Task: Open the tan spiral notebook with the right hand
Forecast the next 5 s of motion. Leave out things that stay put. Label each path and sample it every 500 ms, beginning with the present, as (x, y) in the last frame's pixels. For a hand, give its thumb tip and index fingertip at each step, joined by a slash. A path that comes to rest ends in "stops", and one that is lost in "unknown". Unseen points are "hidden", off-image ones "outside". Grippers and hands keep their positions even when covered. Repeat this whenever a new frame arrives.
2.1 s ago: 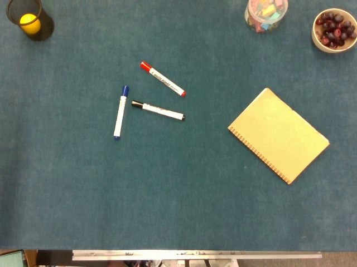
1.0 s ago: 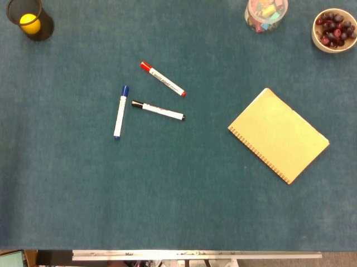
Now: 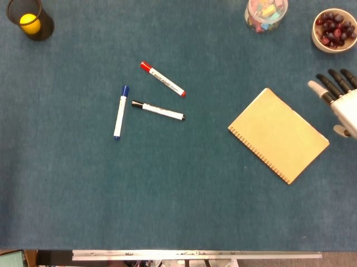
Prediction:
tan spiral notebook: (278, 136) (278, 136) (265, 138) (248, 140) (248, 141) (248, 141) (248, 141) (253, 142) (266, 146) stops
five-fingered robot hand: (335, 128)/(309, 83) (324, 132)/(295, 90) (306, 140)/(273, 101) (286, 159)/(250, 122) (286, 153)/(257, 117) (237, 134)/(210, 113) (216, 129)/(191, 112) (229, 127)/(203, 109) (269, 126)/(242, 101) (296, 149)/(267, 113) (308, 157)/(290, 137)

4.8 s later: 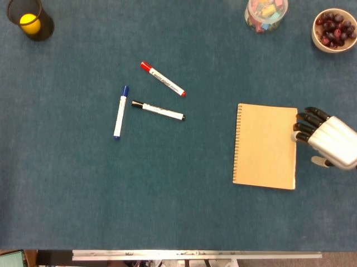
tan spiral notebook: (266, 146) (266, 146) (266, 146) (266, 146) (257, 144) (254, 143) (269, 138) (298, 137) (296, 139) (279, 140) (272, 139)
five-fingered robot hand: (312, 159)/(293, 139) (302, 153)/(284, 133) (295, 151)/(278, 133) (296, 151)/(280, 134) (287, 145)/(274, 135) (281, 141)/(272, 134) (292, 131)/(285, 126) (307, 126)/(301, 122) (270, 123)/(264, 121) (237, 123)/(229, 122) (229, 127)/(213, 120)

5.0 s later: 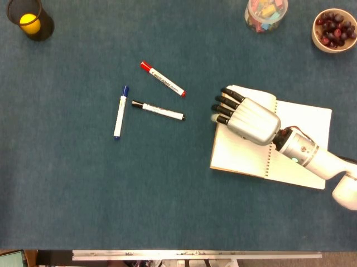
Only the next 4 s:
five-fingered robot hand: (229, 127)/(213, 120) (237, 123)/(205, 94) (262, 133)/(233, 101) (288, 126)/(263, 90) (309, 121)/(286, 82) (290, 126)/(264, 90) (260, 127)/(229, 96) (271, 124)/(241, 90) (330, 110)/(311, 63)

